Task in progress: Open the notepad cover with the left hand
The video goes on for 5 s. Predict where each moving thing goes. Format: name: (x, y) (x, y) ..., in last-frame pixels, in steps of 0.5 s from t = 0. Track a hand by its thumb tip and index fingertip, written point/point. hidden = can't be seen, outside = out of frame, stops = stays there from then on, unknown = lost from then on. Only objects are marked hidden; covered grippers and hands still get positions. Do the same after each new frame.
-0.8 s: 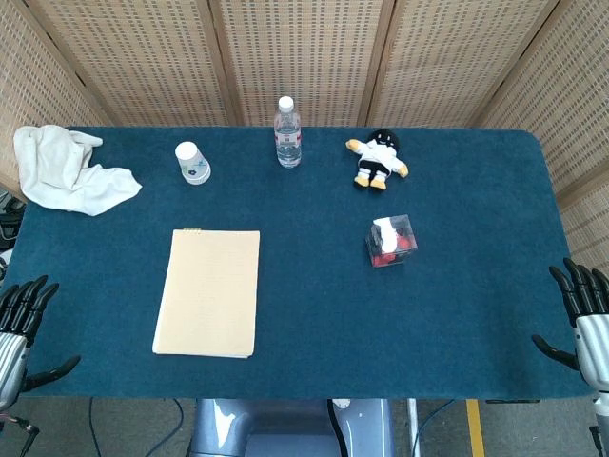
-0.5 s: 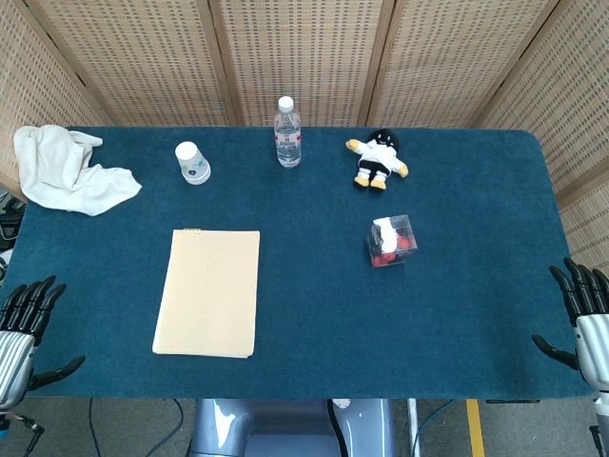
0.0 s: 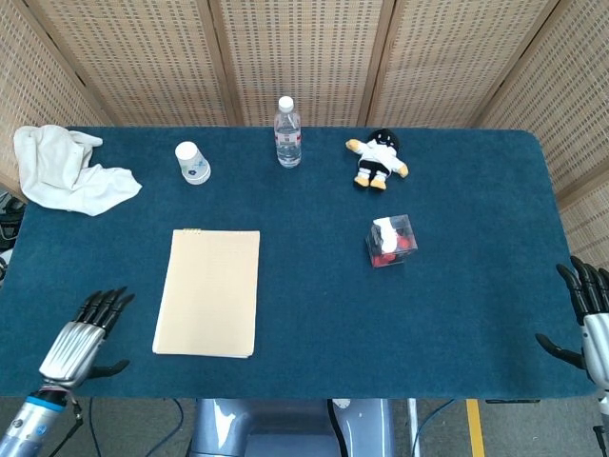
notepad with tan cover: (208, 293) (208, 293) (208, 293) (209, 292) (209, 291) (209, 290) (210, 289) (211, 287) (218, 282) stops
left robot hand: (128, 362)/(134, 295) (157, 359)/(168, 302) (171, 356)/(183, 304) (171, 351)/(182, 301) (168, 348)/(179, 298) (167, 348)/(179, 298) (166, 344)/(178, 297) (166, 342)/(178, 295) (171, 333)/(184, 287) (176, 318)/(192, 263) (176, 309)/(193, 263)

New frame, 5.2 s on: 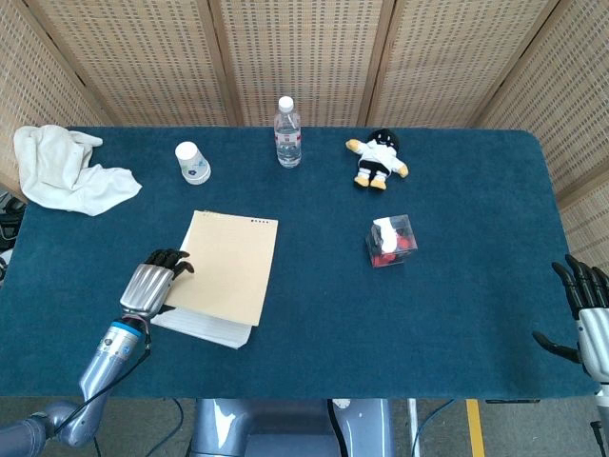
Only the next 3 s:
notepad with tan cover: (219, 279) (216, 292) (208, 327) (209, 339) (192, 320) (183, 288) (192, 295)
left robot hand: (176, 308)/(192, 271) (174, 322)/(187, 303) (154, 355)/(168, 345) (142, 342)/(154, 338) (113, 268)/(107, 261) (102, 226)/(87, 214) (108, 228)/(71, 208)
right robot hand: (533, 333)/(552, 263) (531, 335)/(548, 265) (529, 336)/(545, 267) (526, 337)/(541, 268) (522, 339)/(536, 268) stops

